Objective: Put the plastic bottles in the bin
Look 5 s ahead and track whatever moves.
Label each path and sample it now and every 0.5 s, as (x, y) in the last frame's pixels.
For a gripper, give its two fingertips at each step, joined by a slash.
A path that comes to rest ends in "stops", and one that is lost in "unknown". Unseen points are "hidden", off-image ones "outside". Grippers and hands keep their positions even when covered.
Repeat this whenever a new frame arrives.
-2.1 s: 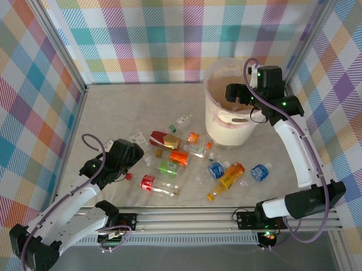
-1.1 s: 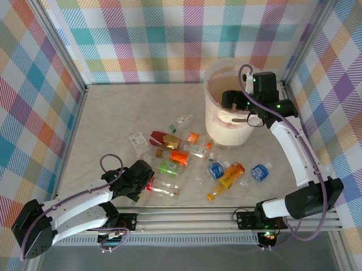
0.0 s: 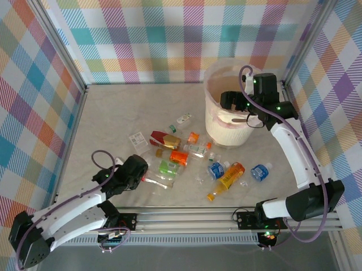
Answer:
clear bottle with red label and red cap: (150, 176) (145, 155) (172, 133) (185, 130) (193, 128) (193, 127) (196, 117) (206, 89) (225, 66) (238, 66) (240, 87)
robot's left gripper: (137, 177)/(143, 166) (130, 147)/(141, 140) (166, 118)/(177, 122) (186, 116)/(195, 124) (193, 115)/(201, 124) (192, 116)/(201, 124) (179, 109)/(195, 123) (153, 112)/(174, 122) (143, 112)/(166, 118) (137, 114)/(160, 117) (135, 116)/(158, 117)
robot's right gripper: (224, 98)/(245, 99) (222, 96)/(242, 96) (212, 94)/(225, 91) (196, 97)/(201, 94) (187, 106)/(189, 103) (185, 105)/(187, 102) (189, 93)/(192, 91) (203, 59)/(208, 57) (226, 35)/(234, 33) (240, 38)/(248, 37) (242, 73)/(249, 72)

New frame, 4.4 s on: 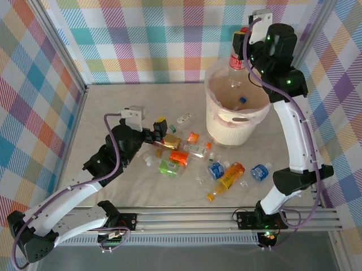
clear bottle with red label and red cap: (238, 62) (240, 82) (242, 103) (241, 106) (241, 108) (243, 105) stops
robot's right gripper: (238, 34)/(246, 32) (241, 67)/(248, 67) (245, 83)/(253, 83) (241, 86)/(263, 90) (249, 83)/(273, 89) (266, 122)/(290, 134) (263, 160)/(282, 176) (256, 167)/(271, 185) (253, 162)/(266, 180) (252, 165)/(263, 182) (253, 169)/(262, 181)

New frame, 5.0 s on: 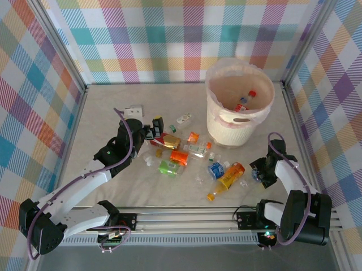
clear water bottle with blue label: (256, 176) (267, 157) (278, 138) (271, 113) (251, 84) (236, 73) (230, 89) (226, 102) hidden hidden hidden
robot's right gripper: (254, 169)/(262, 181) (262, 159)/(270, 170) (279, 132)/(289, 143) (275, 94)/(287, 102) (243, 63)/(258, 65) (230, 64)/(245, 65) (226, 85)/(241, 86) (224, 86)/(241, 88) (224, 78)/(244, 81) (238, 79)/(262, 84) (243, 121)/(264, 130)

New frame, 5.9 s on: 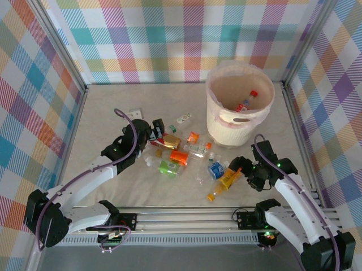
orange drink bottle with yellow cap: (227, 180) (228, 181) (229, 181) (232, 180) (246, 172) (260, 164) (262, 140) (258, 107) (253, 74) (251, 77) (249, 87)
robot's right gripper: (232, 169)/(248, 182) (227, 170)/(241, 183) (228, 171)/(241, 183) (232, 173)/(242, 183) (238, 170)/(246, 178) (261, 152)/(271, 159) (276, 119)/(290, 125) (265, 60)/(282, 62) (248, 53)/(263, 53) (247, 65)/(261, 64) (244, 71)/(258, 70)

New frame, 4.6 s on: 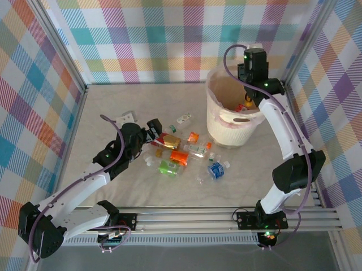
orange drink bottle with yellow cap: (251, 80) (248, 89) (246, 100) (248, 106) (251, 106) (251, 106) hidden hidden hidden hidden hidden
robot's left gripper: (137, 129)/(155, 121) (134, 129)/(153, 121) (135, 129)/(153, 121) (132, 131)/(151, 123) (130, 131)/(149, 123) (121, 138)/(140, 129) (126, 147)/(143, 137) (131, 149)/(148, 140) (131, 150)/(148, 141) (128, 154)/(145, 144) (128, 154)/(142, 146)
robot's right gripper: (246, 67)/(260, 66) (243, 73)/(258, 72) (240, 85)/(258, 84) (237, 84)/(259, 84) (233, 74)/(254, 75) (228, 82)/(251, 85) (231, 92)/(253, 96) (230, 93)/(252, 97) (230, 93)/(251, 97) (229, 92)/(250, 97) (227, 94)/(248, 99)

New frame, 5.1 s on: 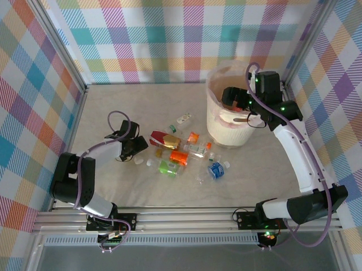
clear square bottle with white label: (135, 147) (126, 132) (124, 116) (132, 85) (180, 55) (213, 63) (236, 71) (235, 76) (235, 75) (234, 76) (233, 79)
robot's left gripper: (128, 153)/(142, 145) (118, 141)/(133, 133) (119, 124)/(134, 116) (129, 93)/(144, 88) (178, 61)/(193, 60) (216, 59)/(228, 61) (232, 77)/(243, 82) (230, 80)/(243, 86) (229, 76)/(243, 84) (228, 77)/(242, 85) (225, 79)/(239, 90)
robot's right gripper: (226, 95)/(248, 99) (224, 94)/(245, 99) (220, 94)/(239, 99) (222, 92)/(241, 97) (236, 100)/(255, 107) (244, 105)/(263, 113) (250, 108)/(270, 117) (252, 114)/(272, 125) (255, 126)/(274, 140) (253, 128)/(272, 142) (253, 87)/(275, 99)

